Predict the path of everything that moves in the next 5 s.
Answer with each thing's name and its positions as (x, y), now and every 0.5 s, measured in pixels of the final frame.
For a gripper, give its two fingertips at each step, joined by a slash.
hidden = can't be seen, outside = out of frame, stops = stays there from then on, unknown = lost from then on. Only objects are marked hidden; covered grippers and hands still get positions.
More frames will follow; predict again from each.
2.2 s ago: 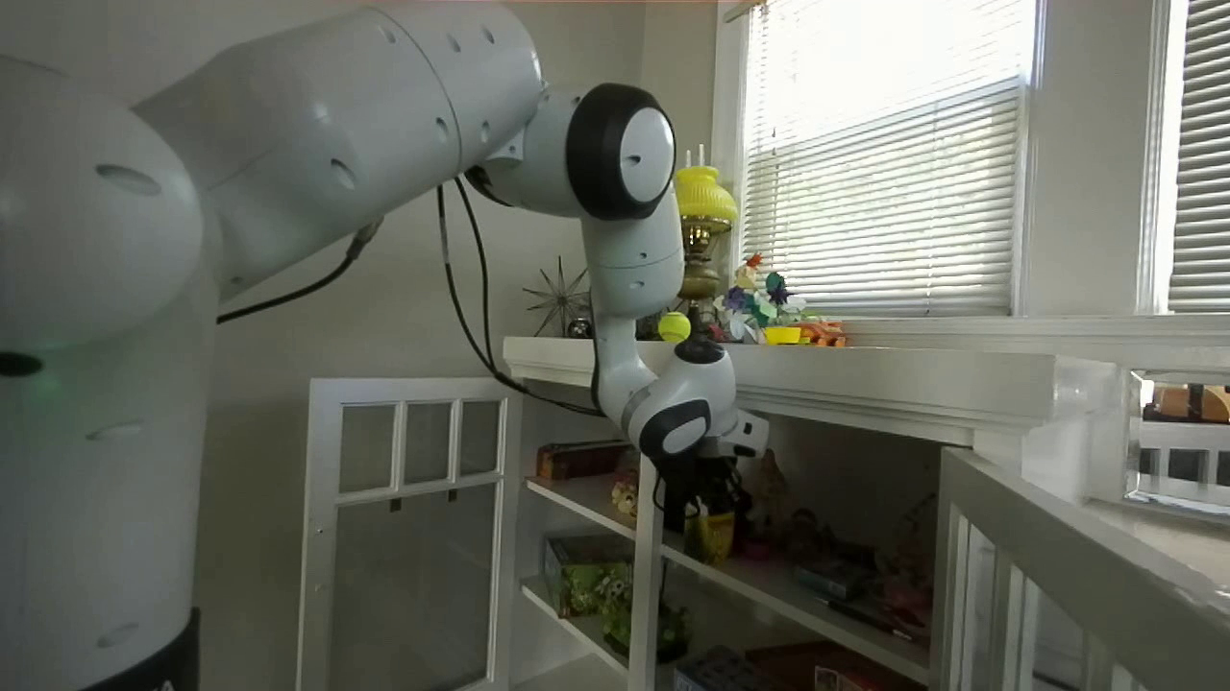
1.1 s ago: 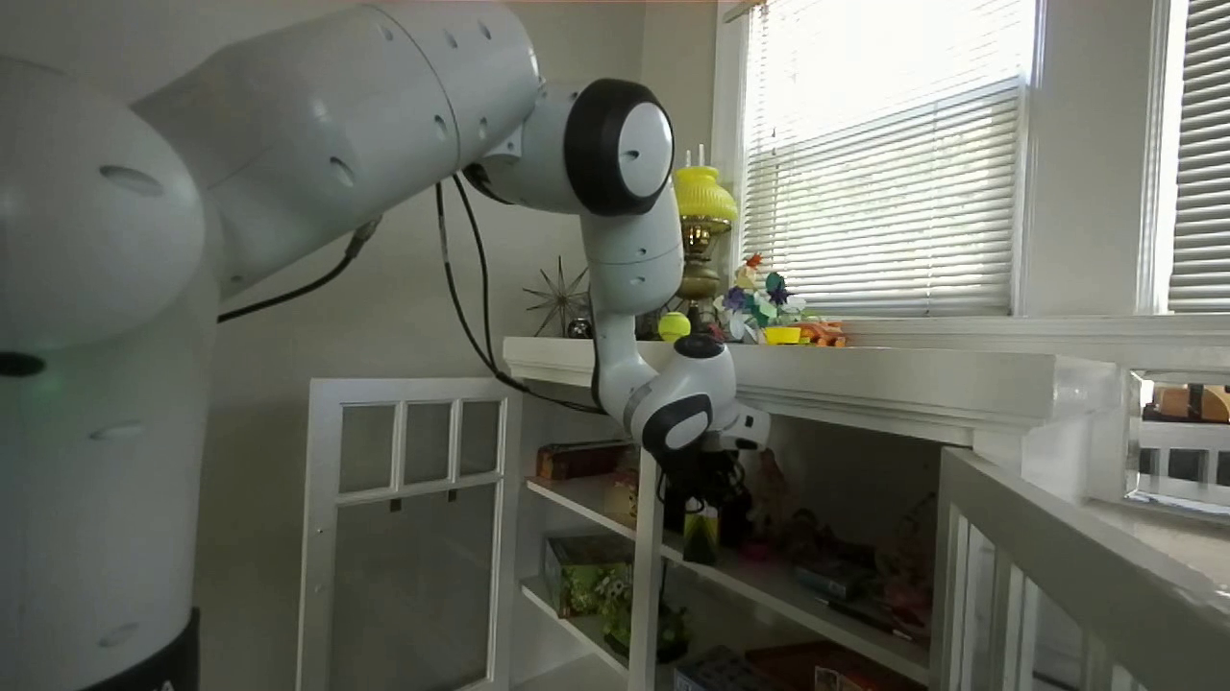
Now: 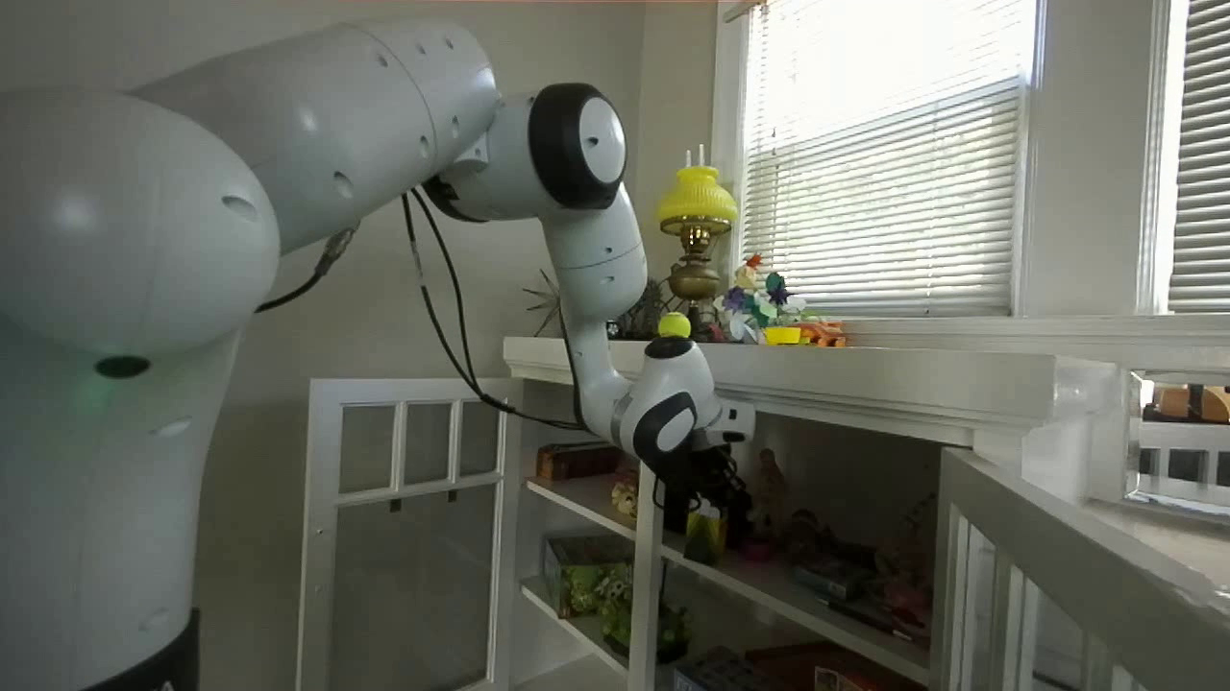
yellow-green crayon: hidden (723, 513) (717, 501) (708, 485) (686, 467) (667, 436) (664, 379) (669, 327) (695, 293) (740, 285) (792, 300)
gripper: (726, 500)/(724, 498) (721, 488)/(719, 487) (717, 477)/(715, 476) (701, 464)/(699, 463) (673, 448)/(672, 447) (647, 420)/(646, 419) (635, 356)/(633, 356) (643, 308)/(641, 308) (673, 278)/(672, 278) (721, 270)/(719, 270) (778, 284)/(775, 283)

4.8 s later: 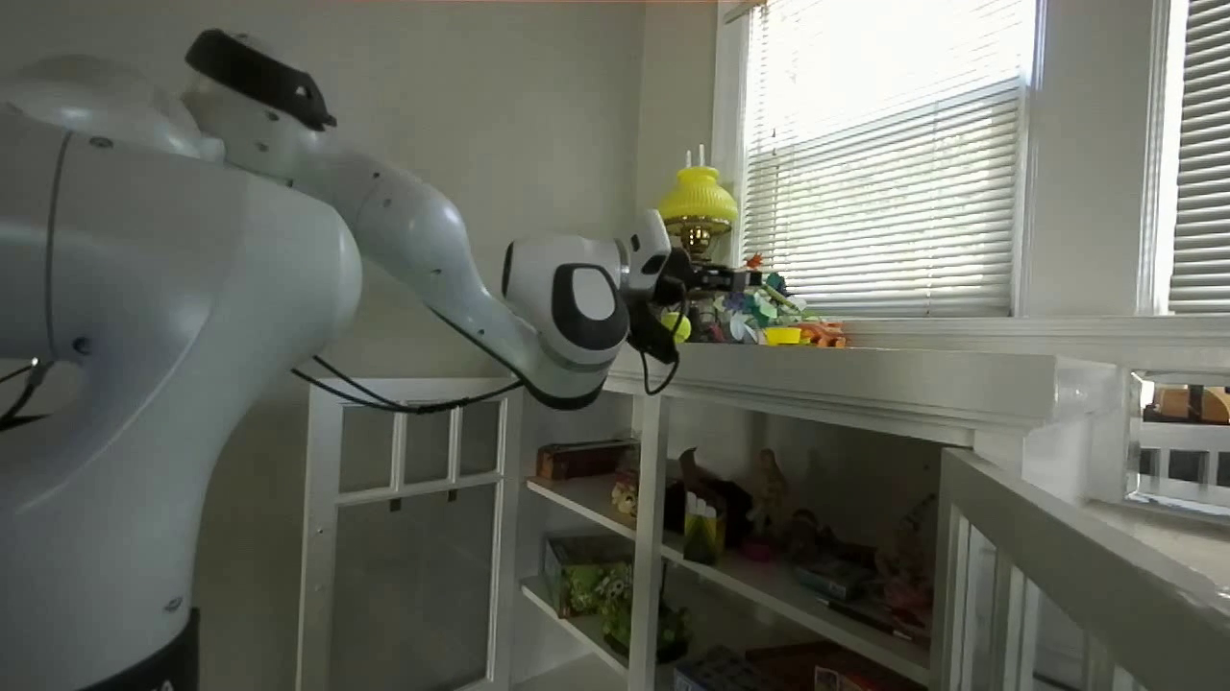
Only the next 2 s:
yellow-green crayon: (773, 294) (817, 310) (824, 328) (808, 328) (792, 328)
gripper: (752, 278)/(750, 278) (803, 294)/(800, 293) (813, 311)/(811, 309) (819, 331)/(803, 320) (785, 319)/(748, 297)

